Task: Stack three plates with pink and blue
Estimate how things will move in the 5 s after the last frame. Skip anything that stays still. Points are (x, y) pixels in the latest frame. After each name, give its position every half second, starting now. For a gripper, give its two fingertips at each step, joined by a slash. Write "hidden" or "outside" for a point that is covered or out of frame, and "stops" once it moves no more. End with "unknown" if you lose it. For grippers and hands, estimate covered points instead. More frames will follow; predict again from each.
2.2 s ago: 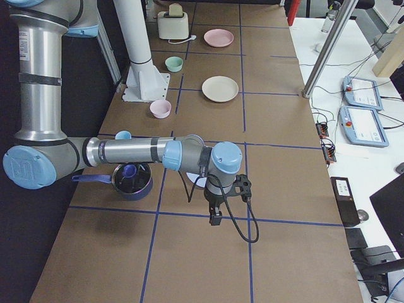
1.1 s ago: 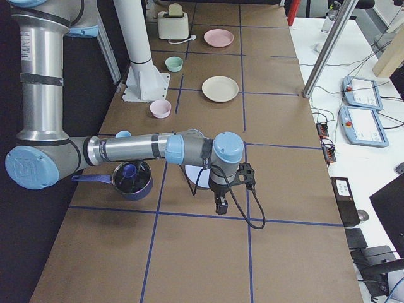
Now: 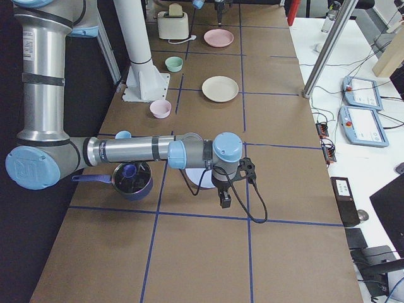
pink plate: (218, 38) (222, 40) (226, 43) (230, 45) (225, 61) (220, 78) (220, 88) stops
left gripper (near arm): (226, 208)/(224, 204) (226, 208)/(224, 204) (226, 208)/(224, 204) (225, 208)/(224, 204) (226, 207)/(224, 204) (226, 207)/(225, 203) (226, 207)/(225, 203) (226, 207)/(225, 203) (226, 207)/(225, 203) (222, 206)/(221, 202) (215, 203)/(214, 199)
right gripper (far arm): (220, 27)/(220, 24) (222, 30)/(222, 28) (224, 33)/(224, 31) (226, 37)/(226, 35) (222, 51)/(222, 49) (217, 66)/(217, 65) (215, 73)/(215, 70) outside outside outside outside

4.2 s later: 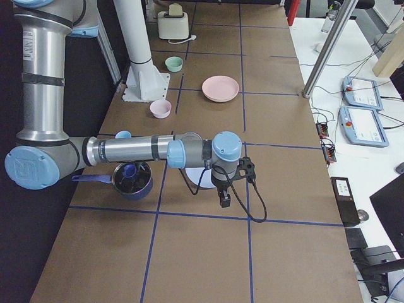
light blue plate: (208, 167) (208, 167) (208, 167) (208, 167) (207, 167) (211, 145) (217, 118) (223, 91) (223, 85) (220, 87) (220, 87)
left gripper (near arm): (226, 207)/(225, 203) (219, 205)/(218, 201) (212, 202)/(212, 198) (204, 200)/(205, 195) (203, 196)/(204, 194) (207, 170)/(207, 168) (211, 138)/(211, 136) (215, 106)/(215, 104) (214, 97)/(215, 95) (212, 98)/(213, 96) (228, 123)/(229, 120)

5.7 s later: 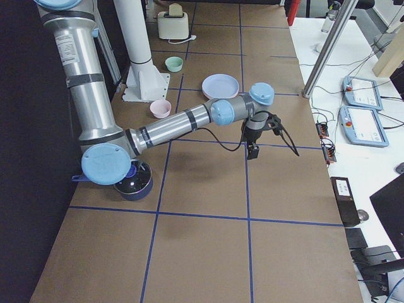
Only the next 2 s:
left gripper (near arm): (252, 159)/(251, 156) (228, 201)/(227, 198) (217, 219)/(217, 215) stops

